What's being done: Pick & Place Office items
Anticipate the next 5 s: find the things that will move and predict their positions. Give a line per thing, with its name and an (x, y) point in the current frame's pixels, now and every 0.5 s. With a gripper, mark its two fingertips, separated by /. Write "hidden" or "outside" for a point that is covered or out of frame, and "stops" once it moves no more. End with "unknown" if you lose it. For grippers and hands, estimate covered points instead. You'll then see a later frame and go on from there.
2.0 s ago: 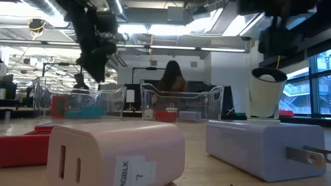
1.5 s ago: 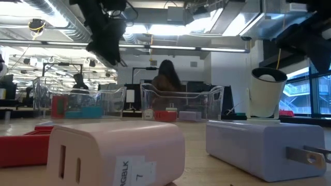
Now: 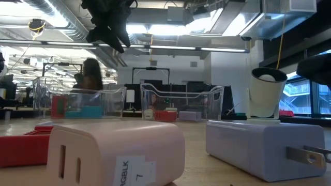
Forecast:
robot's left gripper: (123, 53)/(129, 47) (123, 53)/(129, 47) (123, 53)/(129, 47) (123, 52)/(129, 47) (122, 39)/(126, 34) (128, 23)/(130, 18) outside outside outside outside outside
robot's right gripper: outside outside outside outside (215, 57)/(220, 60) outside outside outside outside stops

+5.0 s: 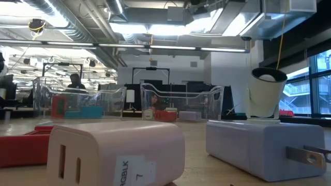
dark blue box: hidden hidden hidden hidden hidden hidden (88, 84) (77, 97) (68, 105) stops
robot's left gripper: outside outside outside outside outside (132, 12)/(133, 10) (105, 63)/(107, 63) (84, 95)/(86, 95) (77, 102)/(80, 102) (94, 86)/(101, 84) (115, 61)/(120, 56)
robot's right gripper: outside outside outside outside outside/(191, 6) outside/(192, 4) outside outside/(193, 1) outside/(193, 1) (200, 2)/(209, 21) (320, 14)/(289, 42)

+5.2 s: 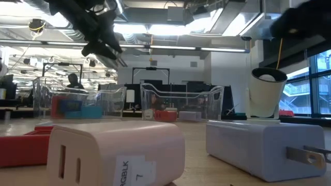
small white charger: hidden hidden hidden hidden hidden hidden hidden (218, 34) (176, 14) (184, 13) (186, 12)
robot's left gripper: (117, 59)/(122, 53) (126, 49)/(131, 41) (131, 40)/(136, 30) (133, 37)/(138, 26) (133, 37)/(138, 26) (133, 37)/(138, 26) (133, 37)/(138, 27) (137, 30)/(141, 19) (139, 25)/(143, 14) stops
robot's right gripper: outside outside outside outside outside outside outside (219, 34)/(224, 33) (173, 12)/(179, 18) outside outside

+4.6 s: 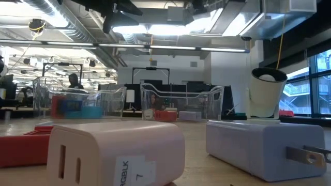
small white charger: (186, 12) (184, 17) (178, 42) (173, 70) (181, 83) (181, 93) (179, 102) (178, 111) stops
robot's left gripper: (139, 24)/(143, 15) (138, 23)/(142, 15) (129, 22)/(135, 17) (131, 23)/(137, 17) (134, 20)/(140, 14) (135, 22)/(140, 15) (135, 24)/(140, 17) (135, 24)/(140, 17) (135, 29)/(139, 20) (109, 45)/(107, 31) (64, 36)/(35, 6)
robot's right gripper: outside outside/(166, 6) (173, 38)/(178, 43) (167, 67)/(172, 70) (172, 79)/(177, 83) (180, 90)/(186, 92) (179, 102)/(185, 103) (177, 101)/(186, 104) (174, 80)/(184, 84) (170, 46)/(180, 54) (171, 38)/(181, 48)

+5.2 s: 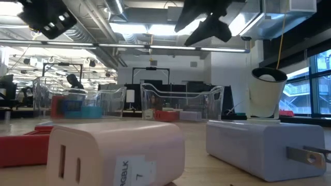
lavender charger: hidden hidden hidden hidden hidden hidden hidden hidden (159, 5) (164, 14) (169, 20)
robot's left gripper: (44, 22)/outside outside outside outside (100, 30)/(84, 11) outside outside outside (153, 12)/(160, 11) (157, 26)/(164, 24) (162, 28)/(169, 26)
robot's right gripper: (176, 33)/(186, 45) (187, 7)/(196, 25) (191, 3)/(199, 22) (190, 5)/(198, 23) (189, 5)/(198, 23) (185, 4)/(194, 22) (179, 17)/(189, 31) (177, 25)/(187, 35) (180, 8)/(190, 19) (168, 5)/(178, 21) (166, 10)/(176, 26)

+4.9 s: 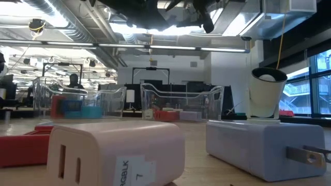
lavender charger: (169, 21) (173, 16) (174, 17) (175, 22) (176, 31) (178, 52) (175, 81) (175, 91) (176, 93) (177, 93) (178, 95)
robot's left gripper: (162, 29)/(168, 26) (166, 23)/(172, 20) (166, 21)/(172, 20) (162, 25)/(170, 24) (144, 54)/(153, 52) (130, 68)/(139, 65) stops
robot's right gripper: (166, 11)/(176, 26) (166, 11)/(175, 25) (168, 14)/(172, 21) (169, 17)/(173, 23) (172, 26)/(177, 31) (178, 45)/(183, 49) (171, 80)/(177, 83) (170, 89)/(177, 92) (170, 89)/(177, 92) (172, 89)/(180, 92) (175, 87)/(182, 89)

